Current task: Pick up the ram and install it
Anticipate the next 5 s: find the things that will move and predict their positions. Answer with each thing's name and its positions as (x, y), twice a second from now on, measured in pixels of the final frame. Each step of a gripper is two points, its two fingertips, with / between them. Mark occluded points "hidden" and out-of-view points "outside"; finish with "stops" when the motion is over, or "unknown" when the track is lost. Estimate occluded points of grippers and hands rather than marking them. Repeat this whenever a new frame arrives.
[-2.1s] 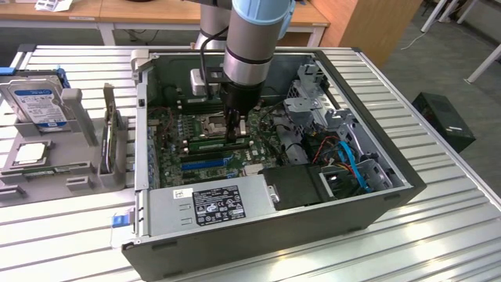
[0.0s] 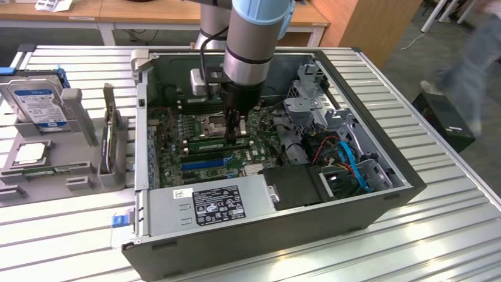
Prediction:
black robot gripper: (231, 144)/(230, 139) (231, 142)/(230, 136) (231, 140)/(230, 134) (232, 138)/(230, 132) (232, 135)/(230, 129) (232, 132)/(231, 127) (233, 130)/(231, 124) (233, 127)/(232, 121) (234, 124)/(232, 119) stops

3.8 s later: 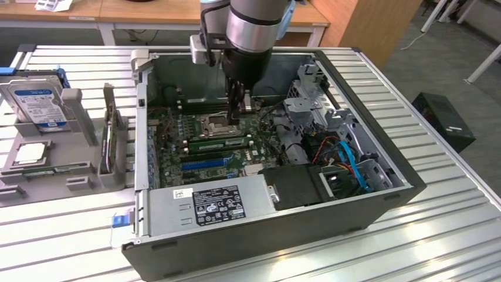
black robot gripper: (234, 125)/(232, 120) (234, 123)/(232, 118) (234, 122)/(233, 117) (234, 121)/(233, 118) (235, 121)/(233, 118) (236, 121)/(234, 118) (236, 121)/(235, 118) (237, 121)/(236, 118) (244, 120)/(243, 117) (252, 120)/(251, 117) (254, 120)/(253, 117)

